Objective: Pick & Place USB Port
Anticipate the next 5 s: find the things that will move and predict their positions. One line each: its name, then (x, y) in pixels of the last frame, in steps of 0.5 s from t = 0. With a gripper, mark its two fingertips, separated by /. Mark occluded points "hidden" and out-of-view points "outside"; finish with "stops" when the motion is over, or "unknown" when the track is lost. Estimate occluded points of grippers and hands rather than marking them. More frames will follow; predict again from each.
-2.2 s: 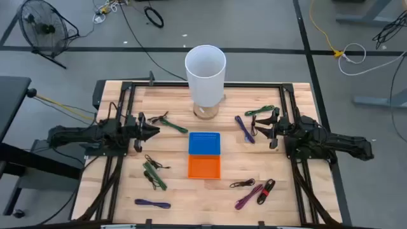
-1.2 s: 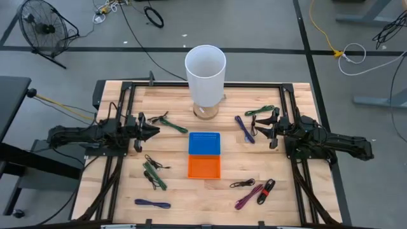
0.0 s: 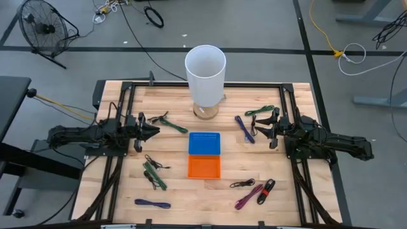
dark blue bundled cable: (245, 129) (245, 129) (245, 129) (245, 129) (245, 129) (245, 129) (245, 129) (246, 128) (238, 129) (224, 136) (213, 144)
black USB cable: (254, 125) (254, 125) (254, 125) (254, 125) (254, 125) (254, 125) hidden hidden hidden (258, 118) (258, 118)
robot's right gripper: (255, 127)/(255, 121) (255, 127)/(255, 121) (261, 115)/(262, 110) (252, 114)/(255, 111) (248, 126)/(251, 121) (245, 129)/(250, 122) (243, 130)/(248, 123) (244, 129)/(249, 124) (237, 130)/(237, 130) (222, 137)/(223, 136) (211, 148)/(211, 147)

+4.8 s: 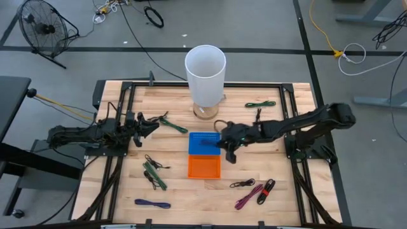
robot's right gripper: (215, 146)/(216, 145) (210, 145)/(210, 144) (210, 142)/(210, 142) (208, 143)/(208, 143) (208, 144)/(208, 143) (205, 143)/(207, 136) (229, 123)/(231, 118) (249, 115)/(252, 110) (258, 106)/(262, 102) (256, 103)/(261, 99) (255, 104)/(262, 98)

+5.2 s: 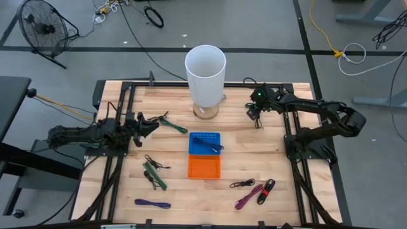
green bundled cable: (261, 104) (261, 104) (261, 104) (261, 105) (262, 108) (262, 116) (248, 139) (224, 147) (210, 140) (214, 138) (211, 140)
robot's right gripper: (251, 107)/(257, 101) (251, 108)/(256, 101) (251, 109)/(256, 101) (252, 109)/(253, 108) (252, 107)/(252, 107) (253, 116)/(253, 116) (238, 143)/(238, 143) (215, 151)/(215, 151) (206, 142)/(206, 142) (205, 138)/(205, 138) (199, 142)/(199, 142)

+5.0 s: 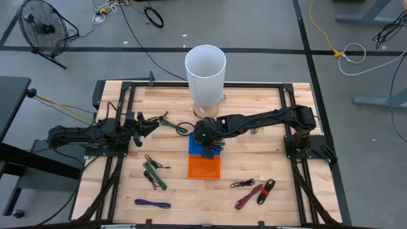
black USB cable: (258, 125) (258, 125) (258, 125) (258, 125) hidden hidden hidden hidden hidden hidden (240, 127)
robot's right gripper: (199, 142)/(199, 142) (200, 142)/(200, 140) (206, 135)/(207, 131) (231, 128)/(232, 124) (250, 125)/(253, 123) (255, 124)/(259, 122) (254, 125)/(261, 124) (251, 126)/(259, 126) (252, 129)/(259, 128) (253, 129)/(253, 129) (245, 132)/(245, 132)

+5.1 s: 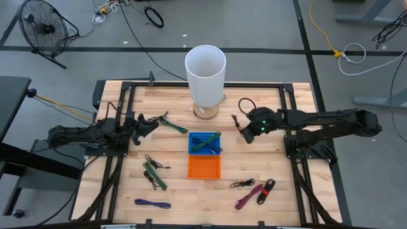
black USB cable: (240, 127) (223, 130) (221, 141) (219, 151) (219, 154) (213, 155) (208, 158) (202, 161) (196, 164) (189, 167) (182, 171)
orange plastic tray: (204, 167) (204, 167) (204, 167) (204, 167) (204, 167) (204, 167) (204, 167) (204, 167) (202, 167) (192, 169) (182, 170)
robot's left gripper: (159, 124)/(159, 125) (164, 130)/(163, 132) (196, 142)/(195, 150) (219, 146)/(218, 158) (224, 152)/(224, 154) (214, 158)/(214, 159) (207, 167)/(207, 168) (204, 164)/(204, 165) (204, 163)/(205, 168) (197, 170)/(199, 177) (175, 174)/(176, 179)
robot's right gripper: (240, 132)/(240, 132) (225, 137)/(225, 137) (218, 150)/(218, 150) (220, 156)/(220, 156) (223, 160)/(223, 159) (225, 166)/(225, 161) (226, 168)/(226, 162) stops

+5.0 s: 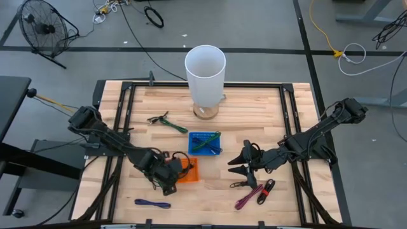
black USB cable: (182, 171) (182, 171) (182, 170) (184, 170) (193, 170) (204, 169) stops
orange plastic tray: (182, 170) (182, 170) (182, 170) (184, 170) (193, 170) (205, 169) stops
robot's left gripper: (175, 174)/(176, 179) (173, 172)/(174, 177) (161, 171)/(162, 175) (160, 168)/(161, 173) (176, 162)/(177, 167) (189, 159)/(190, 163) (180, 169)/(180, 174) (160, 167)/(160, 172) (153, 162)/(153, 167) (156, 166)/(156, 166) (167, 169)/(167, 169)

